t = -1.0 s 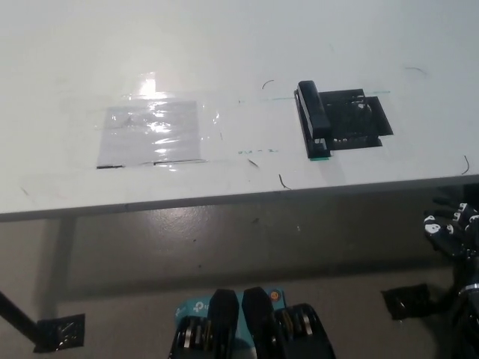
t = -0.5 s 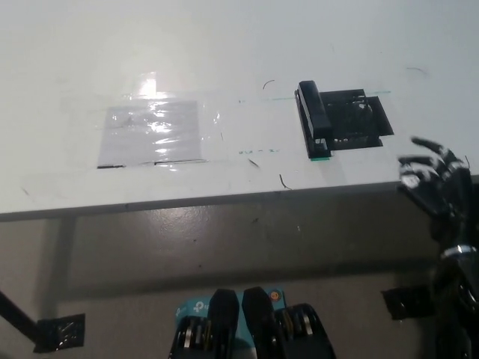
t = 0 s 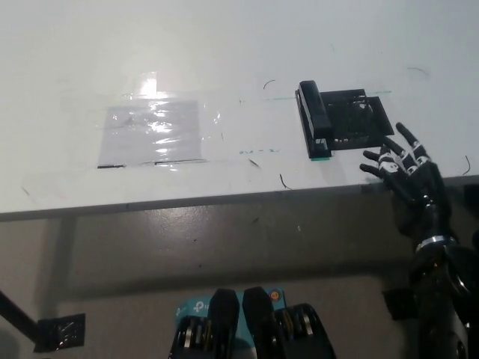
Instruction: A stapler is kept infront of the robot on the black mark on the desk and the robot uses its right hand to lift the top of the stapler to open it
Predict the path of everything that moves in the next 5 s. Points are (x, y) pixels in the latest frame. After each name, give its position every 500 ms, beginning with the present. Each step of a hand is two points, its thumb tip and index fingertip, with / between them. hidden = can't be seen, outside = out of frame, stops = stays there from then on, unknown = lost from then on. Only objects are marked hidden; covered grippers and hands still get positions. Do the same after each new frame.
black stapler: (314, 120) (314, 120) (310, 119) (312, 118) (312, 113) (310, 100) (309, 93) (308, 93) (312, 112) (316, 119) (316, 120)
right robot hand: (385, 164)/(399, 126) (347, 151)/(362, 149) (322, 141)/(323, 137) (321, 133)/(322, 128) (324, 100)/(325, 96) (313, 59)/(321, 58) (309, 55)/(319, 53) (308, 22)/(317, 14) (293, 18)/(302, 7) (314, 96)/(329, 87) (382, 140)/(403, 132)

